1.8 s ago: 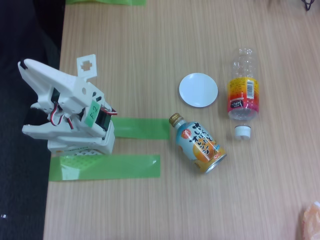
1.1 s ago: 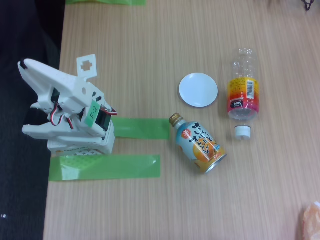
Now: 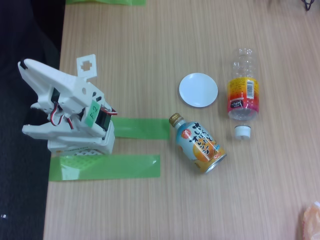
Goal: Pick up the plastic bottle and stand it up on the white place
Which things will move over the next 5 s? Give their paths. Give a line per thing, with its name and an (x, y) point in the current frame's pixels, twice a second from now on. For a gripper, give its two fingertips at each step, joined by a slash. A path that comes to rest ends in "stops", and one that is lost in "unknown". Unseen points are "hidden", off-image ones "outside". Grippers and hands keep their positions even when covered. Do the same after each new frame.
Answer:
gripper: (23, 61)/(21, 61) (23, 61)/(21, 61) (23, 61)/(21, 61) (23, 61)/(21, 61) (23, 61)/(21, 61) (23, 61)/(21, 61) (23, 61)/(21, 61) (23, 61)/(21, 61) (23, 61)/(21, 61) (23, 61)/(21, 61) (30, 50)/(29, 50)

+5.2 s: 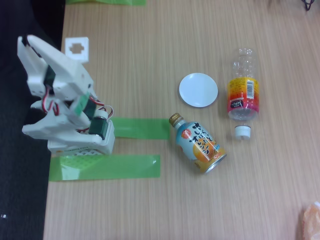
gripper: (25, 36)/(23, 36) (39, 13)/(36, 12) (129, 78)/(119, 63) (116, 100)/(113, 76) (110, 98)/(107, 70) (125, 95)/(129, 66) (135, 94)/(143, 65) (136, 94)/(145, 66) (139, 96)/(148, 68) (142, 97)/(153, 70) (188, 107)/(214, 85)

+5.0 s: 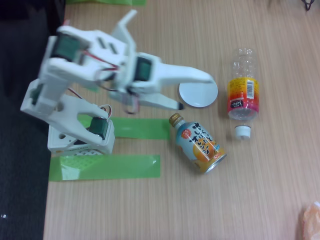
gripper: (188, 107)/(214, 85) (236, 90)/(265, 68) (251, 96)/(283, 82) (241, 105)/(272, 103) (234, 117)/(263, 117) (229, 122)/(257, 123) (224, 127)/(251, 129) (229, 127)/(256, 129) (223, 132)/(248, 134) (223, 132)/(236, 133) (223, 132)/(231, 133)

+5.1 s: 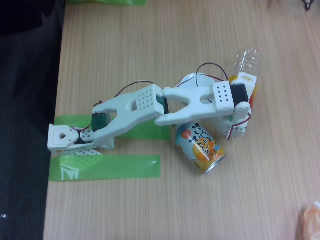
clear plastic bottle with red-yellow label: (242, 90) (269, 78) (277, 66) (248, 41) (205, 4) (180, 26) (188, 18) (210, 14) (231, 30) (225, 47) (192, 57)
gripper: (224, 131)/(233, 132) (257, 105)/(265, 103) (264, 98)/(272, 94) (267, 70)/(273, 61) (203, 18)/(202, 2) (213, 51)/(216, 39) (232, 29)/(233, 16) (250, 22)/(251, 10) (270, 31)/(270, 20) (265, 43)/(263, 32) (202, 40)/(198, 30)

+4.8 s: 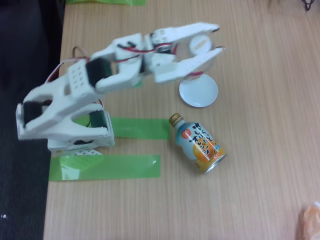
clear plastic bottle with red-yellow label: (196, 56) (186, 59) (184, 62) (192, 65) (198, 64) (199, 60) (205, 62) (203, 63) stops
gripper: (220, 41)/(217, 31) (196, 36)/(191, 27) (200, 37)/(195, 28) (220, 34)/(216, 26) (218, 28)/(213, 20) (215, 23)/(210, 16) (223, 23)/(218, 16) (224, 24)/(219, 17) (226, 25)/(221, 18) (226, 23)/(221, 16) (229, 24)/(224, 17)

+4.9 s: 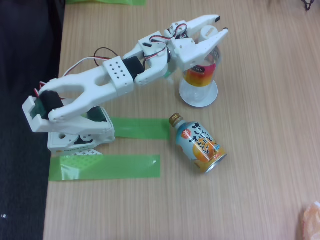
clear plastic bottle with red-yellow label: (202, 67) (198, 57) (200, 59) (208, 55) (216, 67) (210, 63) (204, 61) (200, 60) (201, 64) (202, 66) (202, 66)
gripper: (228, 26)/(224, 19) (225, 17)/(220, 10) (226, 18)/(221, 12) (235, 14)/(230, 7) (246, 27)/(242, 20) (239, 23)/(235, 16) (223, 22)/(218, 15) (222, 19)/(217, 12) (227, 28)/(222, 21) stops

